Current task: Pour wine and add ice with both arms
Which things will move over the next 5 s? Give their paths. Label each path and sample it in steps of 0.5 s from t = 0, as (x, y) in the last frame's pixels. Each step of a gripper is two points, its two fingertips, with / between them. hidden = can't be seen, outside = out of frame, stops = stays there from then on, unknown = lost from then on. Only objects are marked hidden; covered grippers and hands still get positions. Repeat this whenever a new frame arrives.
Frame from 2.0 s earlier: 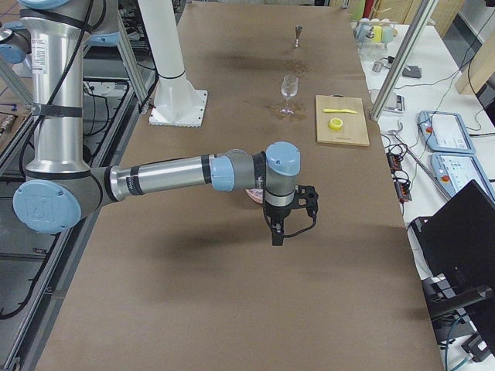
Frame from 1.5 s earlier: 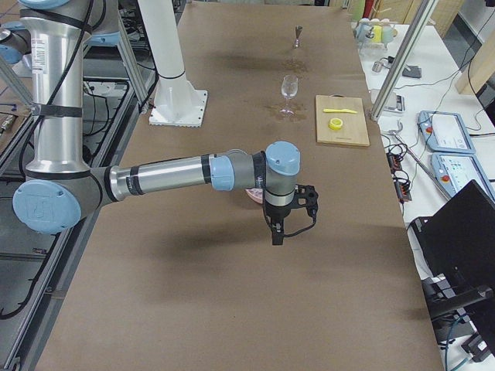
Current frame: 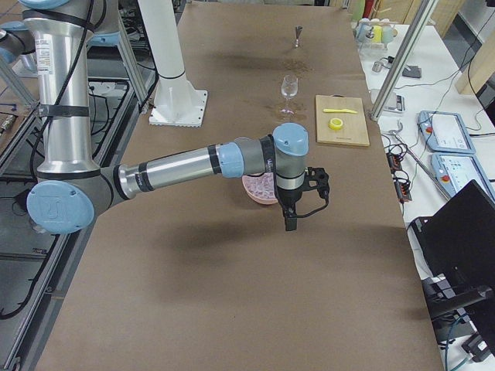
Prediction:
robot's left gripper: outside outside outside outside/(308, 5) (307, 2)/(311, 10) (302, 8)/(307, 16) (297, 8)/(304, 16) (297, 12)/(304, 21) (300, 18)/(307, 26) (300, 22)/(307, 30) (299, 25)/(305, 33)

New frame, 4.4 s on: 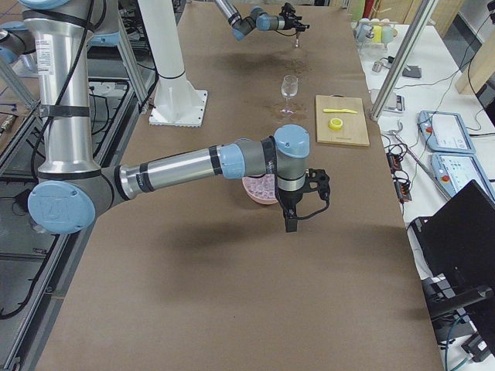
robot's left gripper: (300, 21)/(307, 29) (299, 24)/(306, 32) (296, 28)/(303, 37) (294, 31)/(301, 39) (294, 32)/(300, 40) (295, 33)/(300, 40) (296, 34)/(300, 40) (296, 36)/(299, 41) (296, 37)/(298, 41) stops

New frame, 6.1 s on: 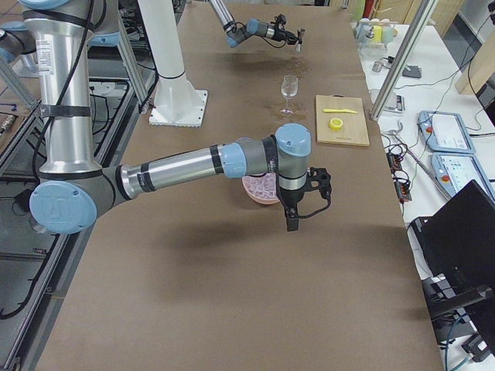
steel jigger: (300, 39) (298, 38) (295, 38) (290, 40) (289, 44) (289, 49) (290, 54) (288, 60) (286, 63) (285, 65) (284, 67)
robot's left gripper: (300, 44)/(300, 46) (300, 44)/(300, 45) (295, 45)/(293, 47) (290, 47)/(287, 48) (290, 45)/(287, 46) (294, 51)/(290, 52) (291, 63)/(288, 63) (287, 71)/(283, 71) (285, 74)/(281, 74) (283, 76)/(279, 77) (281, 76)/(277, 76)

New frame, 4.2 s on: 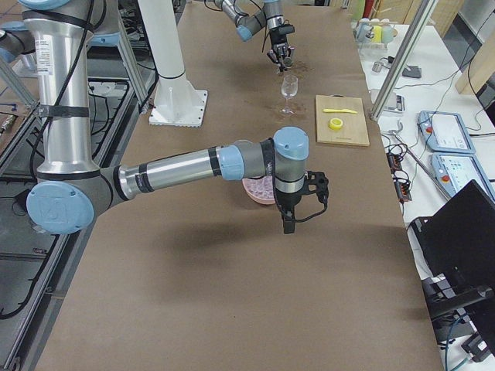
robot's left gripper: (284, 75)/(280, 75) (282, 76)/(278, 77) (281, 76)/(277, 77) (281, 77)/(277, 78) (281, 76)/(277, 77) (280, 75)/(276, 76) (280, 74)/(276, 75) (280, 74)/(276, 75) (283, 70)/(279, 72) (286, 68)/(282, 70) (289, 63)/(285, 65)

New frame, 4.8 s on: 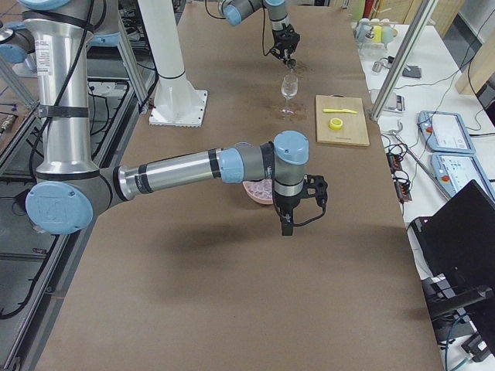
steel jigger: (290, 63) (289, 64) (288, 65) (290, 63) (293, 60) (306, 41) (311, 26) (312, 14) (308, 9) (305, 11) (303, 12)
robot's left gripper: (287, 65)/(284, 67) (289, 64)/(286, 66) (287, 66)/(283, 68) (285, 67)/(281, 69) (291, 61)/(287, 64) (305, 47)/(301, 49) (311, 32)/(308, 34) (311, 22)/(309, 24) (311, 10)/(311, 11) (312, 3)/(313, 5) (306, 11)/(307, 13)

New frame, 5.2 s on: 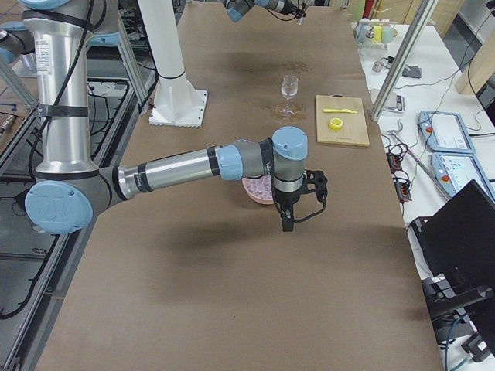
steel jigger: (302, 13) (299, 27) (296, 40) (296, 42) (295, 43) (294, 45) (294, 47) stops
robot's left gripper: (302, 17)/(304, 19) (294, 38)/(296, 40) (295, 45)/(296, 47) (294, 49)/(295, 51) (294, 49)/(295, 50) (293, 47)/(296, 51) (290, 44)/(297, 52) (290, 43)/(297, 51) (290, 39)/(296, 47) (289, 31)/(293, 40) (288, 29)/(290, 39)

